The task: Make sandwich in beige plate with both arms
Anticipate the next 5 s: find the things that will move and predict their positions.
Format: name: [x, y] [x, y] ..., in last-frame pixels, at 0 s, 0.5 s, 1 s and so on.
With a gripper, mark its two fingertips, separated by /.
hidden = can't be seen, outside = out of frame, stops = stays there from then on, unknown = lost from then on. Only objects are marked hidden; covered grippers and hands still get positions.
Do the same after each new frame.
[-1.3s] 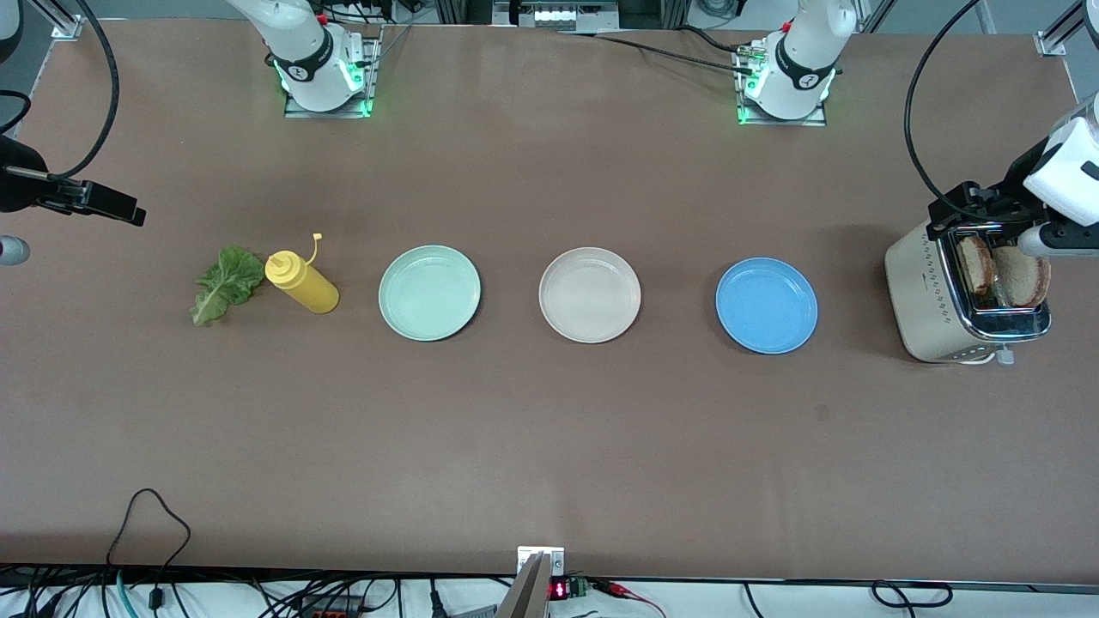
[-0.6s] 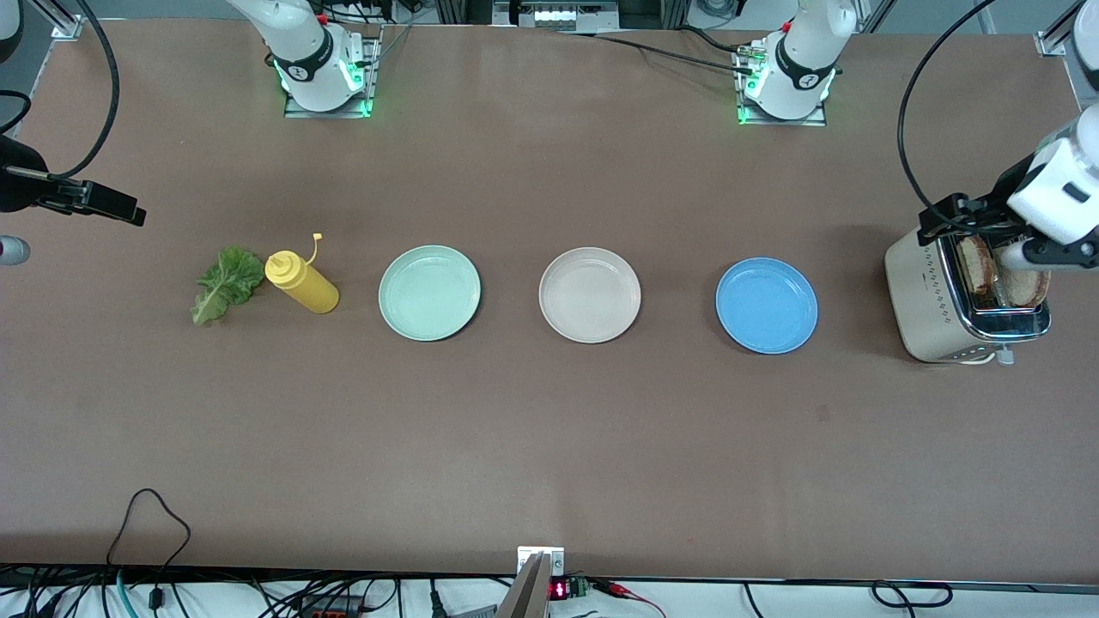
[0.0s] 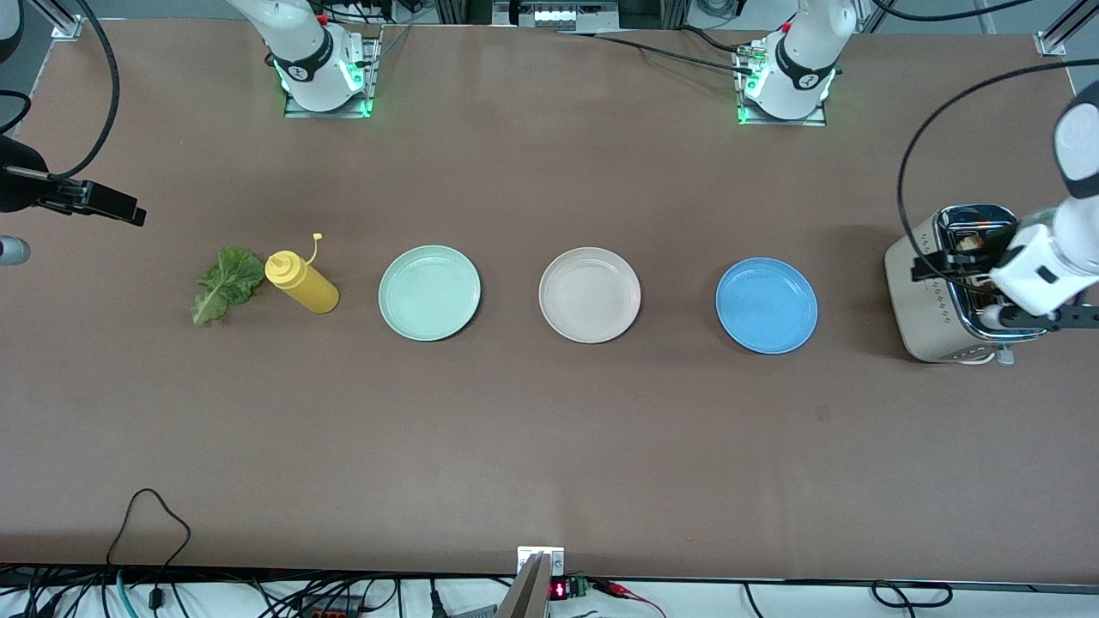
bread slice: [975, 268] [975, 268] [975, 268] [975, 268] [975, 268] [975, 268] [976, 269] [975, 265] [933, 257] [832, 253] [718, 250]
robot's left gripper: [914, 275]/[973, 276] [968, 284]/[1025, 286] [968, 280]/[1023, 281] [956, 269]/[1009, 271] [946, 267]/[990, 269] [964, 264]/[976, 264] [976, 261]/[981, 262] [999, 253]/[1005, 254] [966, 226]/[972, 228] [807, 210]/[812, 213] [680, 217]/[684, 219]

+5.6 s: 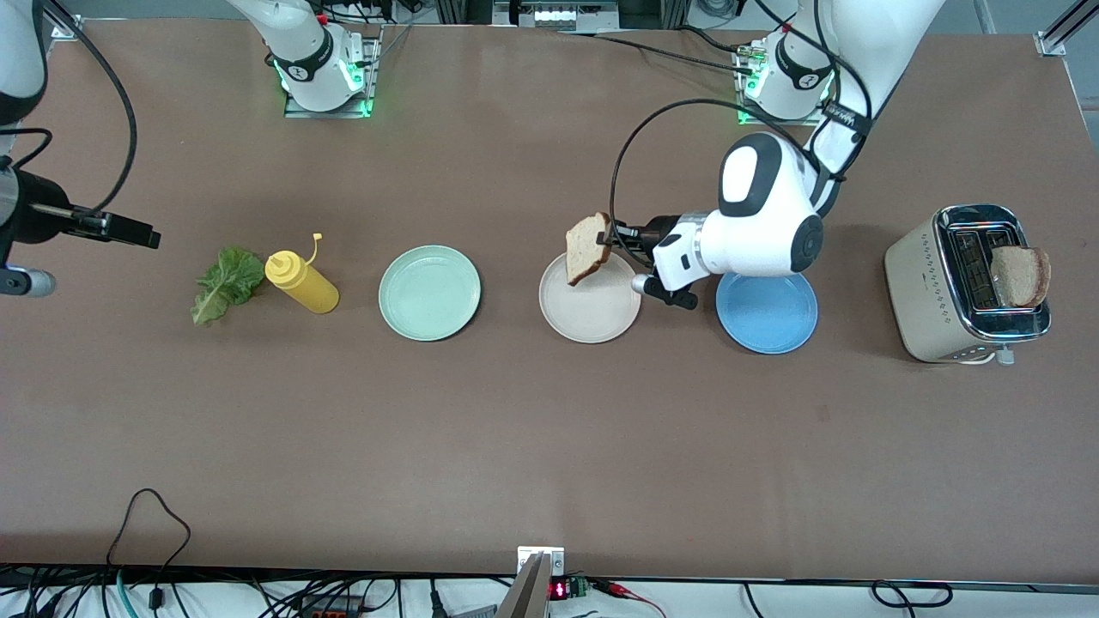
bread slice: [587, 247] [582, 271] [587, 280] stops
robot's left gripper: [597, 238]/[601, 240] [595, 264]/[597, 265] [600, 272]/[602, 273] [598, 274]/[600, 274] [594, 273]/[595, 273] [586, 271]/[601, 278] [608, 288]/[630, 299] [669, 276]/[693, 294] [795, 279]/[836, 298] [888, 282]/[952, 294] [944, 263]/[1015, 264]
robot's right gripper: [93, 231]/[155, 241] [104, 235]/[165, 246] [113, 222]/[174, 232] [137, 223]/[198, 230] [153, 228]/[210, 233] [143, 229]/[195, 212] [160, 241]/[195, 203] [195, 256]/[215, 209] [232, 274]/[244, 228] [264, 285]/[275, 243] [295, 301]/[307, 257]

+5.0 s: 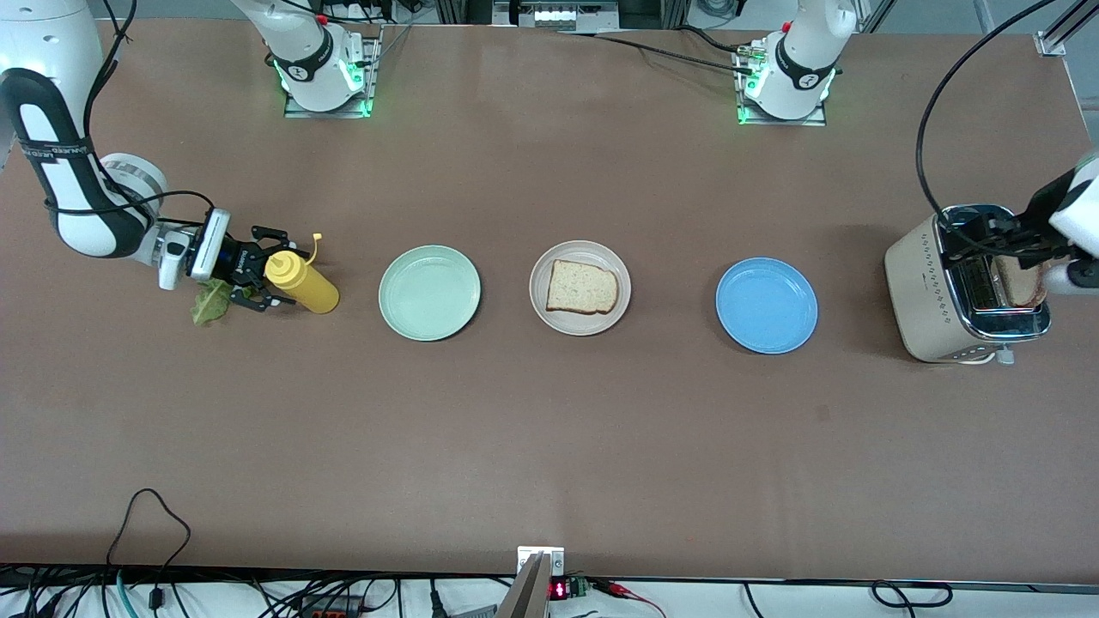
yellow mustard bottle: [302, 282] [302, 283] [301, 284] [311, 288] [337, 294] [369, 293] [416, 271] [453, 251] [470, 239] [498, 240] [505, 243]
robot's left gripper: [944, 263]/[1015, 264] [939, 254]/[1008, 252] [940, 255]/[1010, 254] [939, 255]/[1010, 255] [945, 256]/[1017, 255] [952, 255]/[1024, 254] [972, 256]/[1035, 252] [1006, 257]/[1065, 249] [1012, 260]/[1065, 250] [1018, 262]/[1070, 251] [1024, 264]/[1071, 252]
robot's right gripper: [295, 301]/[307, 257] [305, 301]/[316, 258] [312, 296]/[320, 267] [309, 310]/[318, 282] [332, 319]/[345, 290] [374, 313]/[389, 286] [407, 291]/[423, 267] [442, 268]/[458, 247] [467, 259]/[485, 241] [500, 257]/[516, 239] [504, 260]/[521, 244]

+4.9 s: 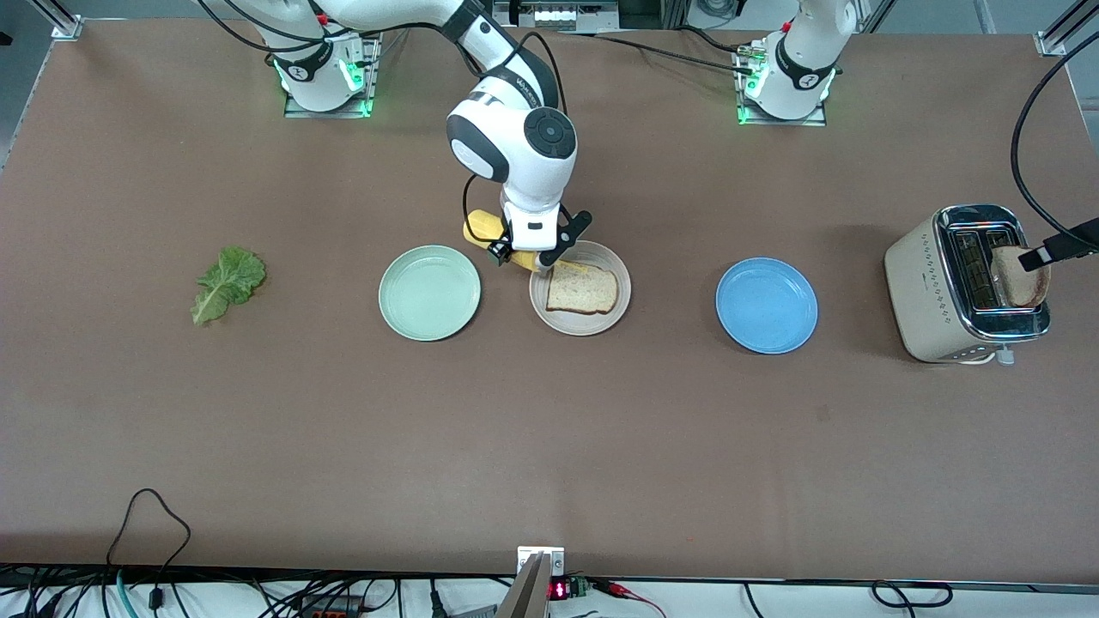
yellow mustard bottle: [505, 242] [507, 245] [462, 276] [406, 295] [325, 287] [290, 283] [277, 273] [283, 274] [290, 275] [301, 278] [302, 279]
robot's left gripper: [1024, 264]/[1071, 252] [1014, 264]/[1067, 253] [979, 260]/[1044, 255] [954, 257]/[1019, 255] [919, 247]/[990, 250] [932, 249]/[1003, 250] [938, 245]/[1010, 245] stops
robot's right gripper: [503, 260]/[520, 243] [505, 266]/[522, 249] [477, 289]/[498, 273] [378, 298]/[404, 280] [308, 293]/[329, 271] [287, 298]/[300, 272] [286, 295]/[294, 268] [291, 288]/[297, 262] [303, 291]/[309, 266] [311, 292]/[316, 268] [312, 294]/[317, 270]

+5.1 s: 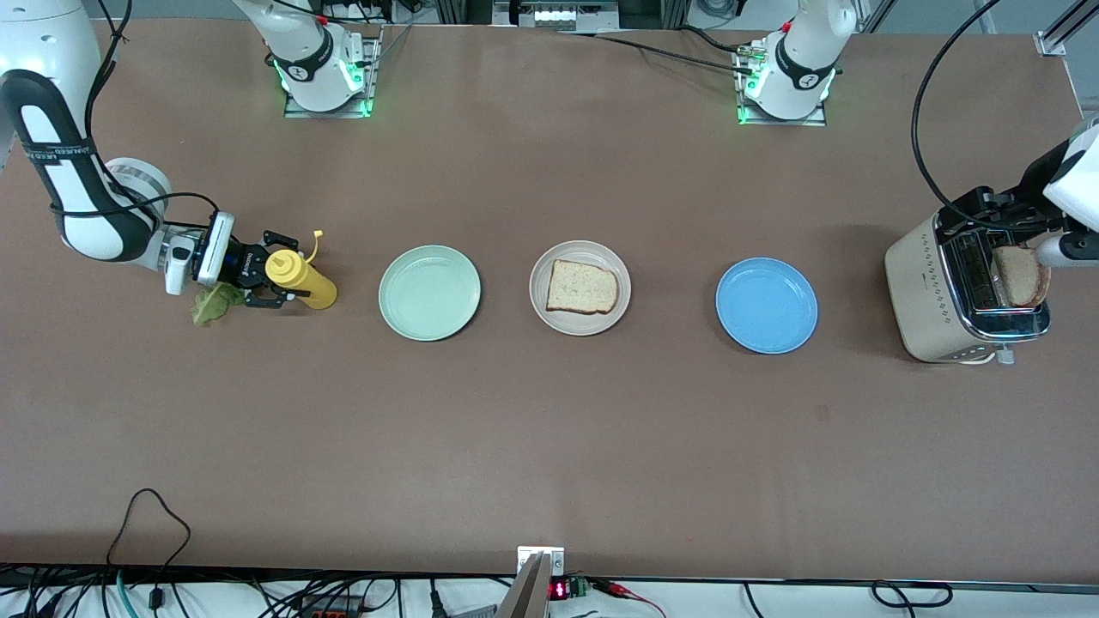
robot's right gripper: [311, 294]/[317, 270] [306, 300]/[315, 263] [300, 304]/[311, 260] [280, 304]/[294, 261] [257, 293]/[271, 251] [203, 297]/[223, 252] [154, 292]/[181, 254] [126, 267]/[168, 262] [156, 286]/[199, 298] [169, 289]/[210, 303] [177, 295]/[216, 308]

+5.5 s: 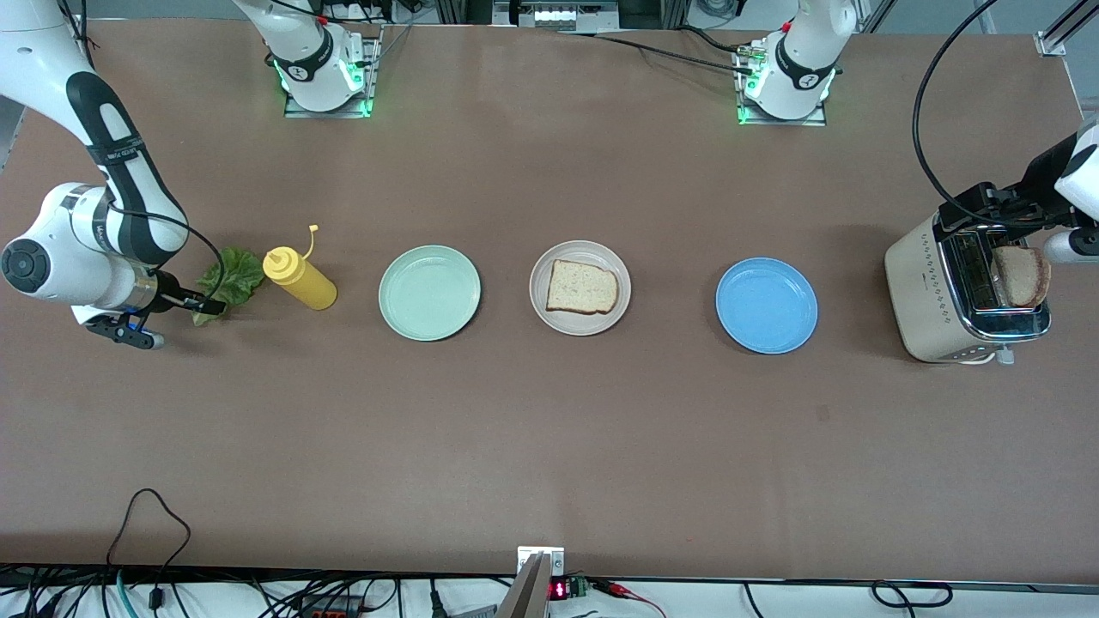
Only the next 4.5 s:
green lettuce leaf: [228, 283] [227, 282] [215, 283] [192, 245] [167, 200] [265, 197] [403, 223] [509, 258] [566, 289] [594, 300]
robot's right gripper: [189, 297]/[219, 307] [202, 304]/[205, 304] [193, 304]/[195, 305] [153, 263]/[155, 263] [137, 224]/[139, 224] [230, 223]/[233, 223] [370, 246]/[371, 247] [477, 275]/[478, 276] [527, 297]/[528, 299] [559, 301]/[559, 303]

